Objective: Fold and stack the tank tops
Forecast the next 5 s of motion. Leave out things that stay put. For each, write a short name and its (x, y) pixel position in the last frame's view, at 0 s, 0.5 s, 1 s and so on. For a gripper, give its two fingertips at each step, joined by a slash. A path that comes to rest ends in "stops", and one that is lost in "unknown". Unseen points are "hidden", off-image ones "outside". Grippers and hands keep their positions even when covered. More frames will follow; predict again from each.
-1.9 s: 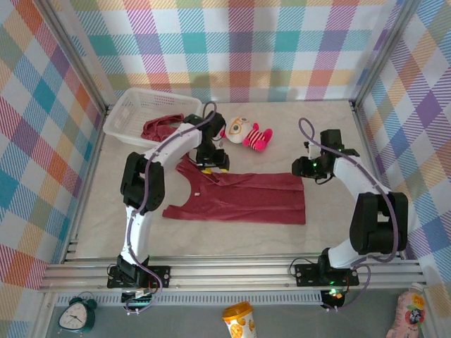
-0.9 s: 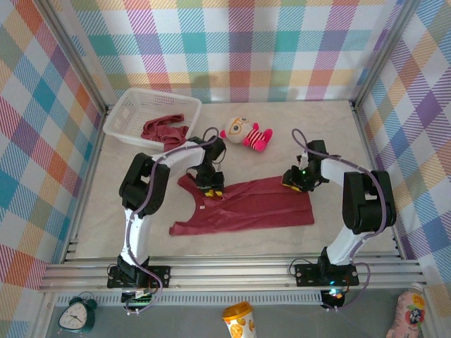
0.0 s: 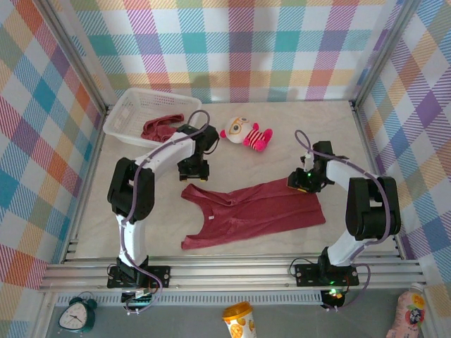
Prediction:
dark red tank top: (253, 212) (253, 212) (253, 212) (253, 212) (253, 213) (251, 212) (242, 207) (237, 206) stops
robot's left gripper: (187, 180)/(199, 180) (186, 182)/(194, 183) (187, 189)/(187, 189) (191, 194)/(191, 194) (189, 211)/(190, 212) (178, 207)/(181, 208) (166, 200)/(171, 202) (171, 187)/(188, 191) (237, 194)/(255, 199) (287, 209)/(302, 221) (293, 213)/(306, 225)
robot's right gripper: (290, 185)/(298, 188) (289, 185)/(297, 188) (288, 186)/(296, 189) (288, 187)/(296, 189) (289, 188)/(297, 191) (288, 186)/(296, 189) (293, 178)/(304, 181) (289, 180)/(299, 181) (288, 180)/(294, 180) stops

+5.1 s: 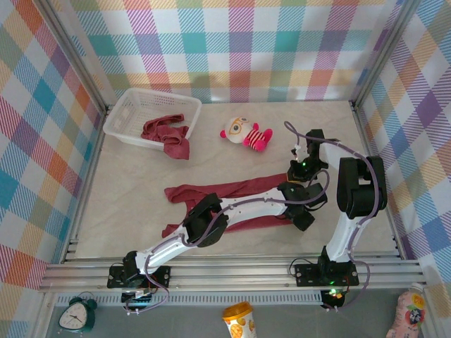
dark red tank top: (237, 206) (236, 206) (235, 205) (228, 209) (221, 212) (216, 214) (215, 214) (214, 214) (214, 215) (216, 217) (231, 213)
robot's left gripper: (291, 212)/(304, 223) (294, 216)/(295, 217) (293, 216)/(293, 217) (262, 217)/(263, 217) (232, 221)/(234, 222) (213, 227)/(222, 228) (196, 226)/(210, 226) (242, 218)/(258, 223) (243, 232)/(257, 239) (246, 238)/(248, 240) (270, 230)/(270, 230)
robot's right gripper: (289, 180)/(291, 180) (290, 181)/(291, 181) (289, 175)/(290, 175) (265, 179)/(265, 180) (234, 186)/(234, 186) (221, 192)/(226, 193) (216, 180)/(223, 183) (257, 190)/(265, 191) (250, 196)/(258, 197) (250, 195)/(251, 196) (272, 181)/(273, 181)

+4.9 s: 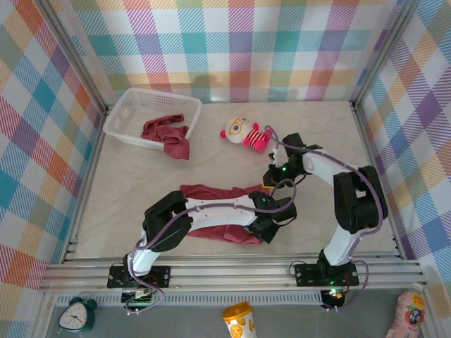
dark red tank top: (227, 214) (249, 207) (232, 204) (229, 201) (237, 198) (231, 200) (225, 202) (222, 203) (222, 202) (217, 205) (207, 210)
robot's left gripper: (260, 234)/(261, 235) (279, 223)/(280, 223) (251, 212)/(252, 213) (233, 208)/(234, 208) (259, 202)/(260, 202) (237, 204)/(238, 204) (209, 215)/(215, 213) (201, 220)/(212, 216) (216, 220)/(219, 219) (214, 226)/(215, 226) (190, 239)/(195, 238)
robot's right gripper: (264, 186)/(265, 186) (280, 174)/(281, 174) (245, 165)/(246, 165) (232, 164)/(233, 165) (255, 157)/(255, 157) (226, 166)/(227, 166) (208, 173)/(209, 173) (198, 180)/(200, 181) (200, 178)/(201, 178) (197, 174)/(198, 174) (187, 183)/(189, 184)

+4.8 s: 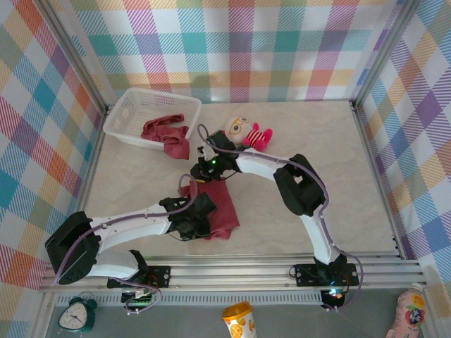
dark red tank top: (209, 209) (204, 211) (204, 211) (212, 209) (220, 206) (227, 204) (229, 202) (232, 201) (234, 199) stops
robot's left gripper: (201, 233)/(204, 233) (179, 240)/(189, 238) (174, 232)/(186, 227) (176, 224)/(183, 223) (195, 192)/(206, 193) (190, 194)/(205, 194) (191, 197)/(203, 195) (208, 191)/(208, 191) (217, 186)/(217, 186) (209, 186)/(220, 180) (205, 199)/(219, 194)
robot's right gripper: (190, 179)/(191, 180) (192, 176)/(197, 177) (208, 185)/(215, 184) (224, 203)/(228, 202) (244, 206)/(249, 205) (238, 189)/(248, 185) (240, 184)/(242, 184) (248, 183)/(249, 183) (256, 182)/(257, 182) (259, 179)/(266, 183) (257, 191)/(267, 195)

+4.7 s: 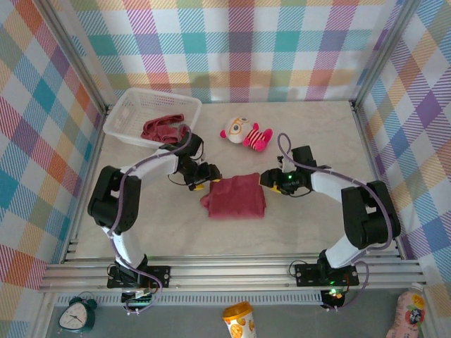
dark red tank top: (235, 197) (237, 196) (238, 195) (245, 191) (262, 183) (294, 168) (320, 154) (330, 148) stops
dark red tank top: (168, 135) (168, 135) (168, 135) (168, 135) (168, 135) (168, 135) (168, 135) (168, 135) (170, 133) (174, 121) (194, 120)
robot's left gripper: (204, 186)/(217, 180) (206, 204)/(218, 200) (218, 202)/(218, 202) (222, 206)/(223, 205) (238, 189)/(243, 187) (234, 178)/(249, 173) (196, 155)/(216, 151) (156, 140)/(176, 136) (177, 136)/(177, 136) (176, 103)/(176, 103) (186, 66)/(186, 66)
robot's right gripper: (259, 183)/(269, 188) (254, 193)/(265, 197) (254, 195)/(260, 197) (260, 194)/(262, 195) (281, 182)/(282, 182) (316, 170)/(317, 170) (347, 152)/(349, 152) (339, 144)/(355, 148) (284, 148)/(298, 153) (250, 147)/(263, 151) (243, 142)/(254, 142)

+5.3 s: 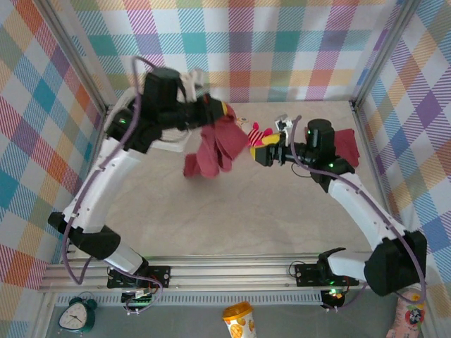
dark red tank top: (216, 144) (233, 184) (236, 192) (236, 192) (237, 193) (226, 192) (235, 183) (233, 189) (221, 185) stops
robot's left gripper: (225, 109)/(226, 109) (243, 170)/(253, 167) (218, 186)/(234, 183) (222, 204)/(235, 201) (234, 202)/(234, 202) (219, 186)/(219, 186) (238, 165)/(238, 165) (205, 180)/(205, 180) (186, 168)/(190, 167) (186, 192)/(201, 187) (205, 211)/(218, 205)
robot's right gripper: (251, 150)/(262, 141) (260, 182)/(270, 176) (255, 198)/(265, 194) (254, 204)/(263, 202) (266, 198)/(266, 198) (266, 188)/(266, 188) (255, 198)/(263, 194) (263, 196)/(274, 194) (266, 194)/(276, 194) (256, 183)/(266, 183) (253, 173)/(262, 171)

